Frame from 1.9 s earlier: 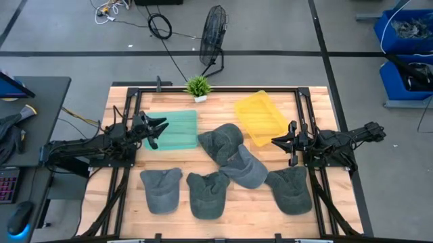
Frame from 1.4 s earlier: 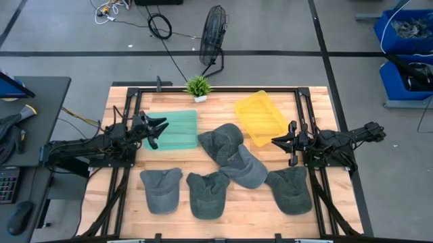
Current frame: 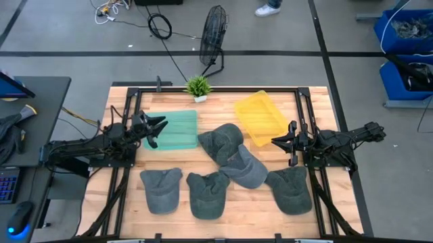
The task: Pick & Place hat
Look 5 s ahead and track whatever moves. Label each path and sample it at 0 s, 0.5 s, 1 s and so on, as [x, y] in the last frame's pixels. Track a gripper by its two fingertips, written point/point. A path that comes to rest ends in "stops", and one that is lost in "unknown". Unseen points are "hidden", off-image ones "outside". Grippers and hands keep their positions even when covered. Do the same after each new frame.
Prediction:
blue-grey cap: [162, 190] [162, 190] [162, 190] [162, 190] [162, 190] [162, 190] [163, 186] [168, 177] [172, 168] [172, 153] [170, 136]
robot's left gripper: [166, 118]/[167, 122] [165, 118]/[168, 122] [165, 118]/[167, 124] [170, 123]/[170, 129] [166, 153]/[166, 157] [162, 176]/[163, 182] [161, 183]/[162, 191] [166, 191]/[166, 191] [164, 175]/[164, 175] [158, 150]/[158, 150] [162, 130]/[162, 130]

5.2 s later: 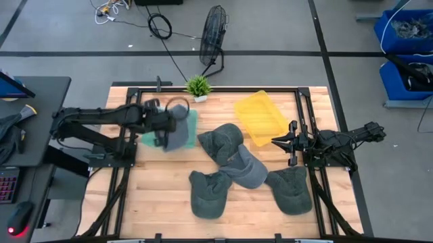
blue-grey cap: [170, 128] [160, 126] [177, 123] [171, 128] [170, 131] [171, 133] [172, 136] stops
robot's left gripper: [166, 121]/[166, 121] [162, 120]/[162, 120] [174, 122]/[174, 122] [162, 129]/[163, 129] [161, 129]/[164, 132] [162, 107]/[163, 108] [161, 109]/[161, 109] [161, 125]/[161, 125] [163, 120]/[163, 120] [168, 112]/[170, 114] [176, 112]/[179, 120]
robot's right gripper: [271, 142]/[271, 140] [271, 142]/[271, 140] [271, 142]/[271, 140] [271, 142]/[271, 140] [271, 142]/[271, 140] [272, 137]/[272, 135] [272, 137]/[272, 135] [272, 138]/[272, 136] [273, 138]/[274, 133] [273, 144]/[273, 133] [250, 154]/[248, 144]

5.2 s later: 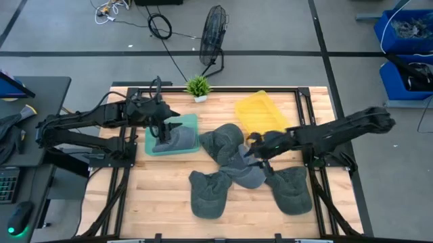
blue-grey cap: [244, 168] [244, 168] [234, 154] [223, 137] [218, 131] [217, 132] [215, 132] [199, 133] [180, 133] [174, 134] [176, 135]
robot's left gripper: [180, 115]/[182, 124] [180, 121]/[182, 129] [182, 121]/[184, 129] [205, 129]/[205, 137] [212, 131]/[212, 139] [209, 132]/[210, 138] [208, 133]/[208, 133] [191, 122]/[191, 122] [171, 126]/[171, 126] [177, 136]/[178, 137] [175, 136]/[180, 140]
robot's right gripper: [247, 167]/[244, 158] [246, 169]/[245, 163] [237, 161]/[237, 160] [219, 135]/[219, 135] [214, 134]/[214, 133] [213, 135]/[213, 135] [213, 134]/[213, 132] [225, 131]/[224, 125] [229, 130]/[229, 124] [228, 134]/[228, 127] [226, 141]/[227, 134]

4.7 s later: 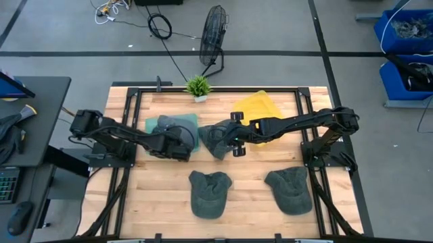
dark green-grey cap: [221, 138] [223, 138] [223, 139] [223, 139] [223, 139] [223, 139] [223, 136] [228, 132] [246, 126] [263, 119] [276, 111]
robot's left gripper: [174, 136]/[177, 138] [176, 132]/[181, 138] [169, 118]/[175, 124] stops
robot's right gripper: [228, 137]/[227, 130] [222, 139]/[225, 133] [224, 133]/[228, 129] [219, 137]/[223, 133] [221, 135]/[221, 135] [220, 137]/[221, 135] [216, 146]/[220, 137] [222, 138]/[224, 135] [223, 135]/[223, 134] [257, 123]/[257, 123] [272, 114]/[272, 114]

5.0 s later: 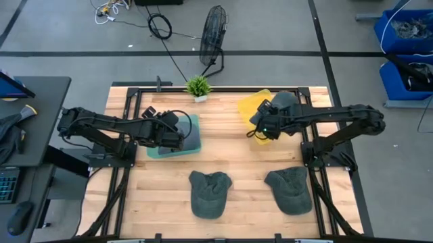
dark green-grey cap: [276, 111] [270, 117] [255, 119] [256, 117] [256, 117] [256, 117] [256, 117] [256, 117] [256, 117] [258, 115] [254, 120]
yellow plastic tray: [264, 117] [262, 117] [254, 122] stops
robot's left gripper: [167, 116]/[173, 121] [168, 116]/[174, 121] [165, 111]/[172, 115] [165, 110]/[171, 115] [165, 110]/[171, 115] [166, 111]/[171, 116] [166, 111]/[172, 116] [176, 108]/[181, 114] [176, 107]/[181, 113] [174, 104]/[179, 109] [174, 103]/[179, 109]
robot's right gripper: [272, 114]/[272, 114] [270, 118]/[270, 118] [256, 117]/[254, 116] [267, 100]/[264, 97] [254, 127]/[254, 122] [265, 150]/[265, 147] [264, 151]/[266, 144] [250, 120]/[252, 112] [255, 118]/[257, 110] [259, 113]/[259, 112] [251, 116]/[251, 115]

